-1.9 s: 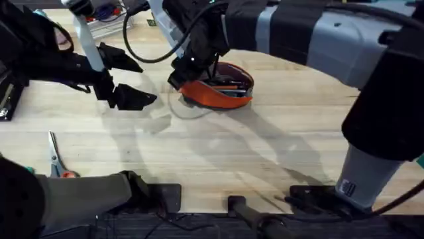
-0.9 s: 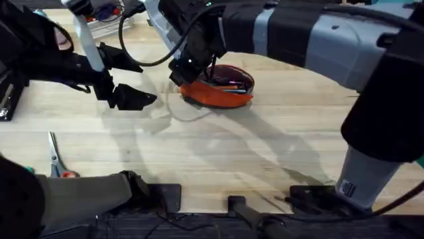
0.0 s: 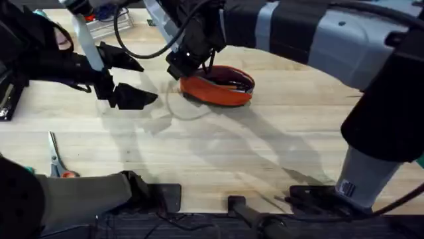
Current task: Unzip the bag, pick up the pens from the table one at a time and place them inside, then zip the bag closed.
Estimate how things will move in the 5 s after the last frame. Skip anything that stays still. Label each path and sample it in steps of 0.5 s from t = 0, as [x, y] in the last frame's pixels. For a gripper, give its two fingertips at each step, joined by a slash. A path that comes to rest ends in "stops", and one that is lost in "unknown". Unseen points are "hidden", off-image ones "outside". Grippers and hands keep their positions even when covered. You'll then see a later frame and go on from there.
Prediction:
robot's left gripper: [144, 70]/[157, 93] [151, 68]/[161, 91] [160, 71]/[167, 94] [171, 66]/[176, 91] [181, 61]/[185, 86] [182, 61]/[186, 86] [182, 61]/[186, 86] [179, 58]/[184, 83] [181, 61]/[187, 83] [182, 63]/[187, 82] [185, 73]/[185, 73]

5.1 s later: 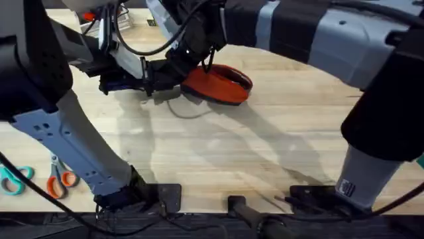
robot's right gripper: [178, 68]/[178, 68] [180, 67]/[180, 66] [183, 63]/[183, 63] [186, 59]/[186, 59] [191, 58]/[191, 58] [201, 52]/[201, 52] [232, 22]/[232, 22] [232, 14]/[232, 14] [226, 20]/[239, 11] [204, 46]/[230, 23] [189, 57]/[213, 31]

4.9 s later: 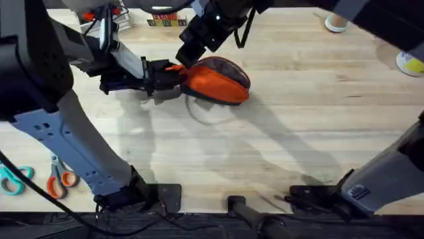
robot's right gripper: [190, 56]/[214, 31] [188, 58]/[212, 32] [180, 69]/[198, 39] [171, 79]/[183, 50] [169, 80]/[180, 54] [172, 75]/[182, 55] [171, 76]/[180, 61] [172, 75]/[179, 63] [175, 69]/[175, 69] [173, 61]/[173, 61] [184, 55]/[184, 55]

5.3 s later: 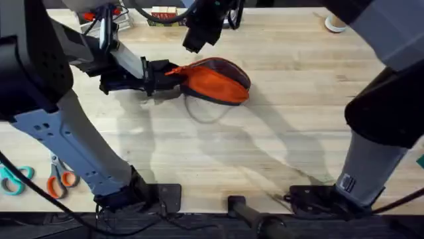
robot's right gripper: [188, 47]/[188, 47] [185, 62]/[193, 32] [187, 63]/[188, 31] [183, 75]/[182, 51] [179, 73]/[177, 56] [180, 76]/[179, 63] [178, 72]/[177, 63] [179, 71]/[178, 66] [178, 69]/[178, 69] [180, 67]/[180, 67] [188, 65]/[188, 65]

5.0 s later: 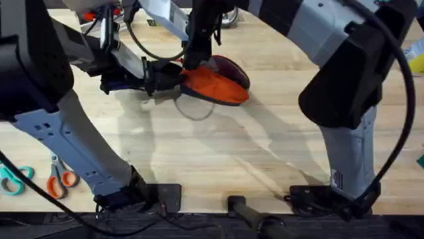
robot's right gripper: [188, 65]/[188, 65] [201, 66]/[201, 66] [212, 65]/[212, 65] [228, 65]/[228, 65] [237, 62]/[238, 62] [247, 62]/[247, 61] [260, 58]/[260, 58] [263, 58]/[263, 58] [281, 64]/[281, 64] [282, 61]/[282, 61] [285, 31]/[305, 32]

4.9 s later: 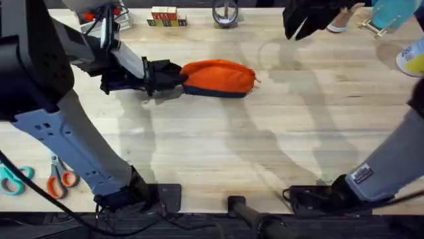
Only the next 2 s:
robot's left gripper: [186, 73]/[186, 73] [186, 73]/[186, 73] [182, 63]/[187, 83] [179, 65]/[185, 83] [167, 47]/[175, 70]
robot's right gripper: [290, 35]/[296, 36] [275, 37]/[315, 33] [262, 48]/[301, 38] [263, 49]/[301, 37] [265, 48]/[304, 34]

